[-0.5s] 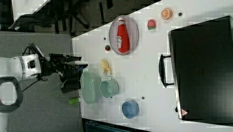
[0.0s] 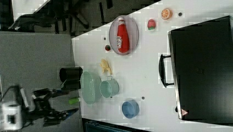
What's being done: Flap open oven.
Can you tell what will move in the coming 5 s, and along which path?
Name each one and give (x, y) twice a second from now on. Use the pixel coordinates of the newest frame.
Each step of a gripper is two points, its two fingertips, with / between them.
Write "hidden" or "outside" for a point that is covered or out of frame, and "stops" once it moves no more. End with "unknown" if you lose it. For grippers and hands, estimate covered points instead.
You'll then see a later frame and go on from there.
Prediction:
oven door with black handle: (172, 70) (172, 70) (172, 70) (172, 70) (172, 70) (172, 70) (172, 70) (172, 70) (171, 70) (169, 70) (164, 70)
black two-finger gripper: (78, 109)/(69, 92) (86, 104)/(80, 93) (94, 99)/(91, 94) (105, 87)/(103, 84) (124, 81)/(122, 79) (145, 78)/(142, 76) (161, 75)/(157, 74) (168, 74)/(164, 73) (171, 73)/(167, 73) (167, 72)/(164, 72) (158, 70)/(155, 71)

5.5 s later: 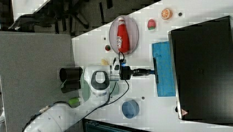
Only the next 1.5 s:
black two-finger gripper: (156, 73)/(154, 72) (157, 73)/(155, 72) (153, 70)/(150, 70) (146, 67)/(143, 67)

